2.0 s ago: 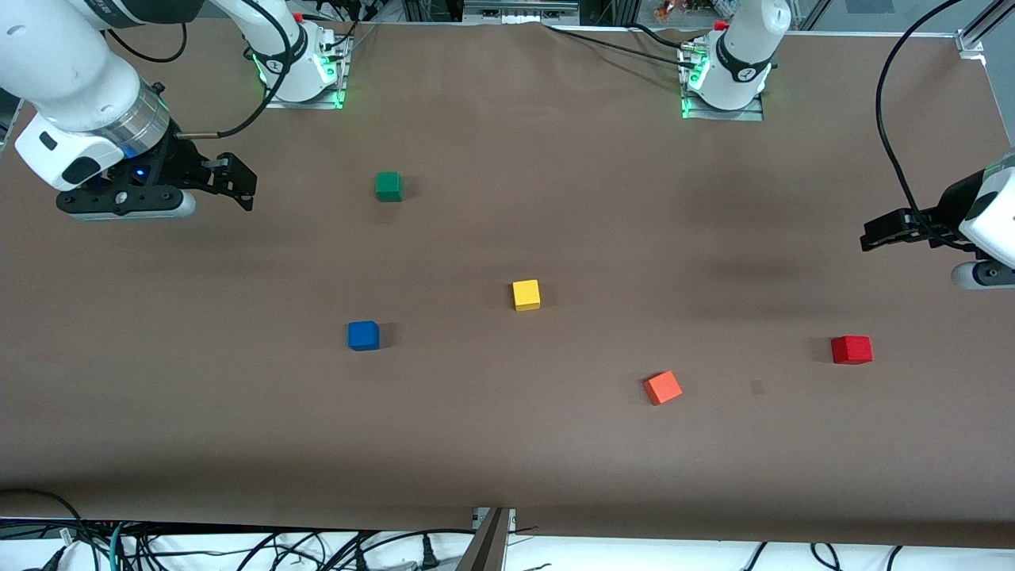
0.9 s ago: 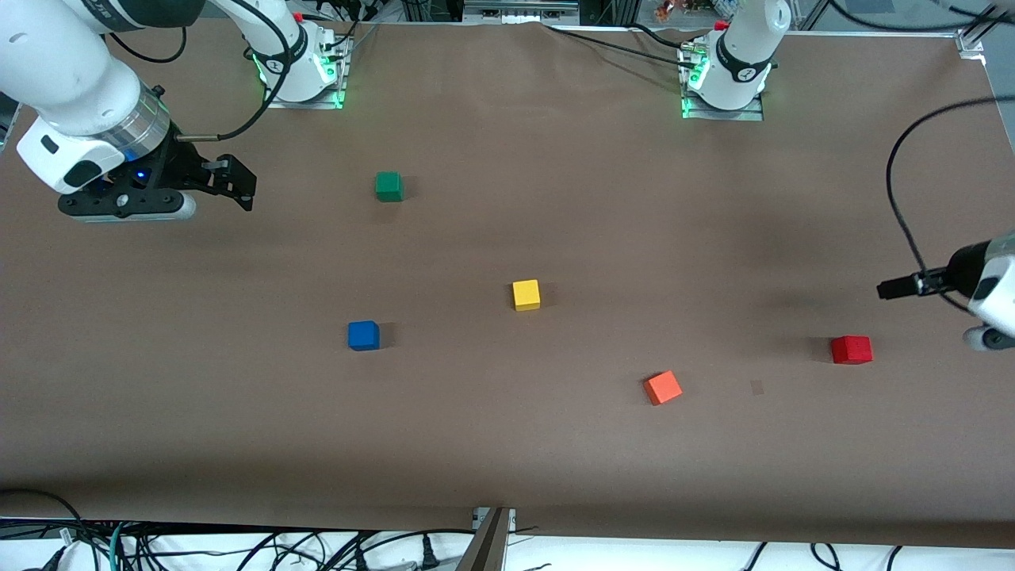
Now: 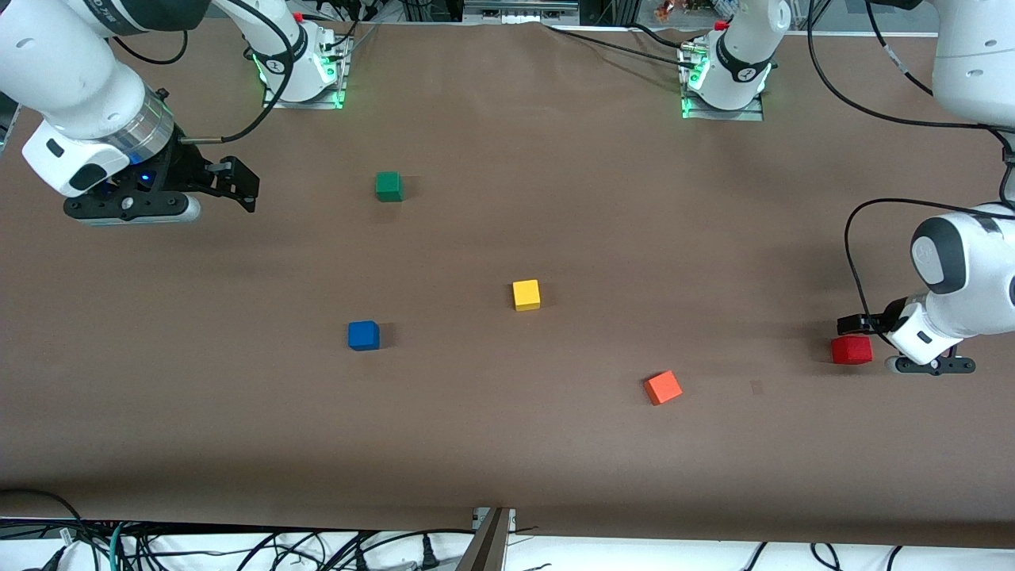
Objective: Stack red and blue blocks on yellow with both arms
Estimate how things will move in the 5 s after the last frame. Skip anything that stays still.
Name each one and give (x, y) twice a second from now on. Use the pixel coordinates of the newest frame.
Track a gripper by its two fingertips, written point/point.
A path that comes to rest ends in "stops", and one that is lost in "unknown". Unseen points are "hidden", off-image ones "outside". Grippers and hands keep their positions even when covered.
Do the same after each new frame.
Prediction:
red block: (852, 349) (852, 349) (852, 349) (852, 349) (837, 362) (750, 368) (623, 336) hidden (528, 282) stops
robot's left gripper: (842, 330)/(887, 330) (834, 340)/(877, 341) (830, 344)/(873, 345) (842, 345)/(869, 345) (833, 360)/(859, 361) (738, 361)/(766, 363) (595, 321)/(623, 318) (528, 284)/(554, 280) (518, 277)/(543, 274) stops
robot's right gripper: (186, 210)/(249, 208) (185, 210)/(248, 208) (188, 210)/(251, 207) (188, 210)/(251, 207) (212, 218)/(273, 213) (236, 229)/(294, 222) (240, 240)/(298, 234) (248, 242)/(306, 235) (266, 261)/(319, 251) stops

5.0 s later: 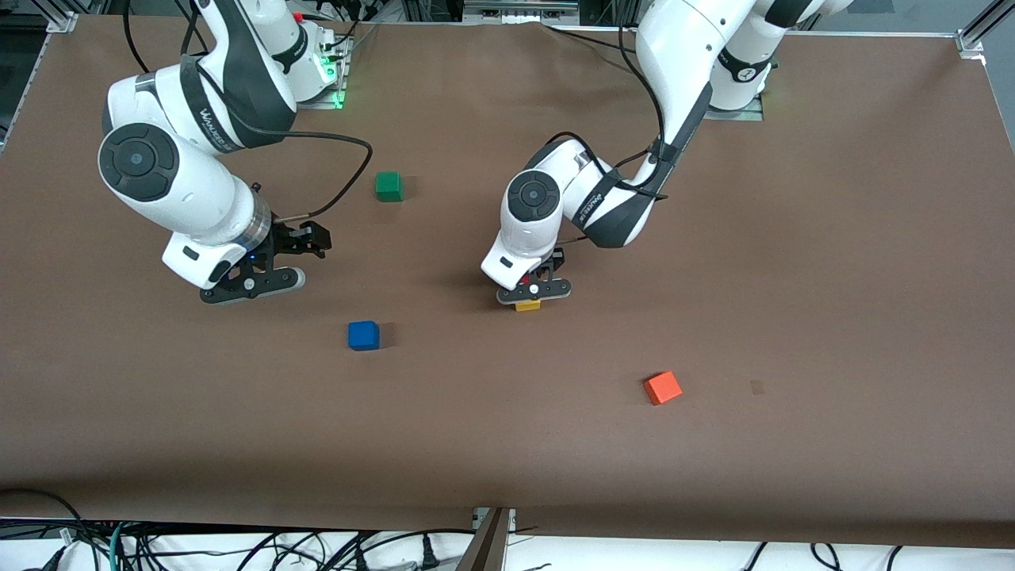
robot's left gripper: (510, 276)/(535, 273) (510, 279)/(535, 276) (512, 281)/(537, 278) (507, 284)/(544, 279) (534, 310)/(582, 299) (663, 342)/(719, 333) (809, 337)/(870, 330) (854, 329)/(915, 326) (857, 290)/(920, 289) (852, 250)/(914, 247) (849, 251)/(910, 248)
robot's right gripper: (265, 265)/(319, 254) (296, 307)/(344, 298) (328, 340)/(371, 333) (348, 349)/(389, 342) (345, 352)/(386, 344) (339, 350)/(379, 342) (349, 347)/(373, 343) (355, 343)/(380, 338) (364, 335)/(389, 331) stops

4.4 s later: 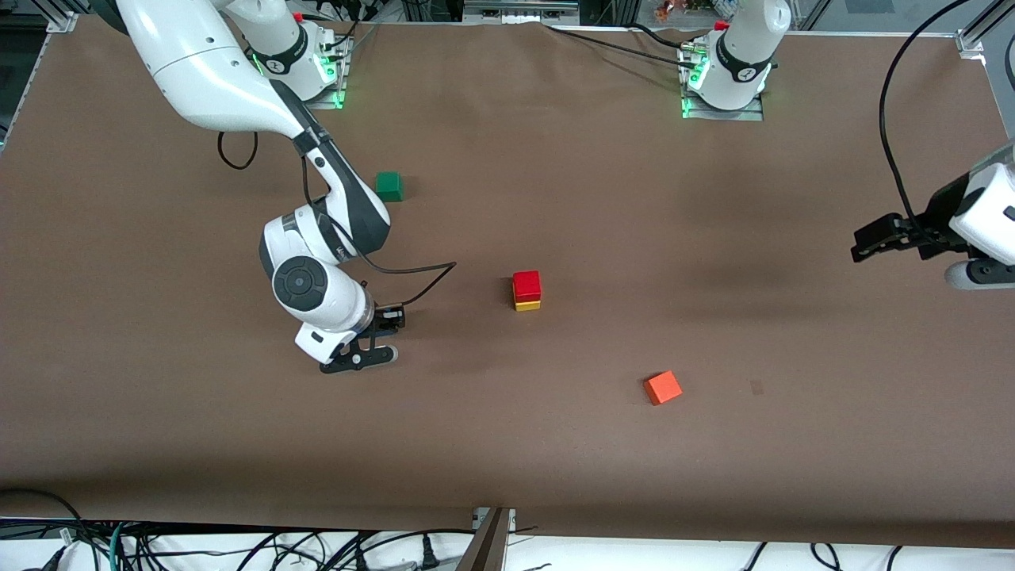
blue block: hidden hidden hidden hidden hidden hidden (490, 260) (519, 265) (522, 273) stops
robot's right gripper: (367, 333)/(392, 329) (369, 332)/(394, 328) (369, 332)/(394, 328) (372, 331)/(397, 327) (387, 326)/(412, 321) (426, 306)/(452, 302) (470, 272)/(498, 270) (499, 276)/(527, 273) (504, 284)/(531, 283) (512, 291)/(538, 289) (512, 290)/(539, 288)

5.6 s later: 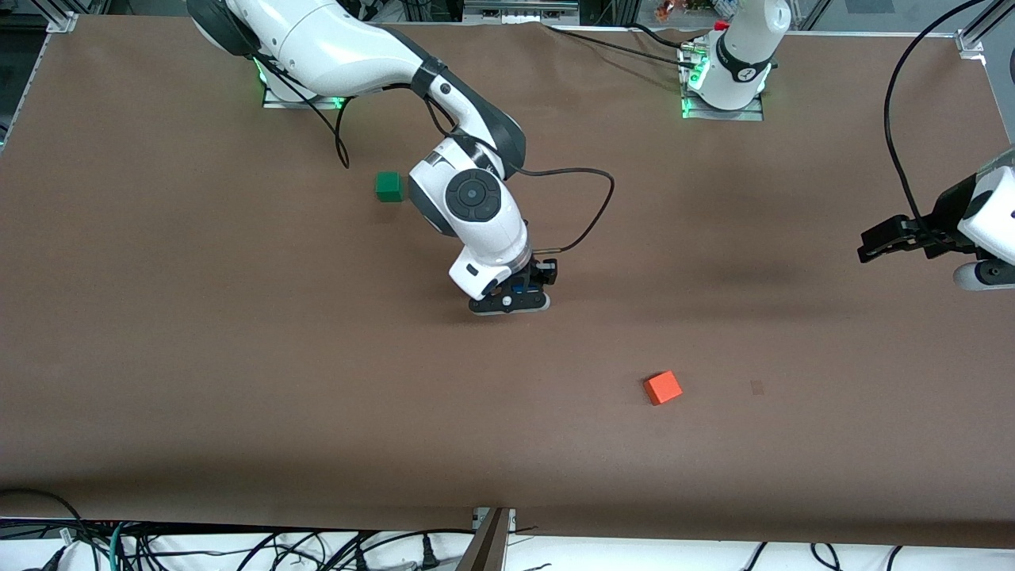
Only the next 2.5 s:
robot's right gripper: (513, 290)/(539, 288) (509, 290)/(543, 287) (498, 287)/(544, 284) (429, 275)/(481, 278) (330, 222)/(388, 224) (220, 171)/(280, 168)

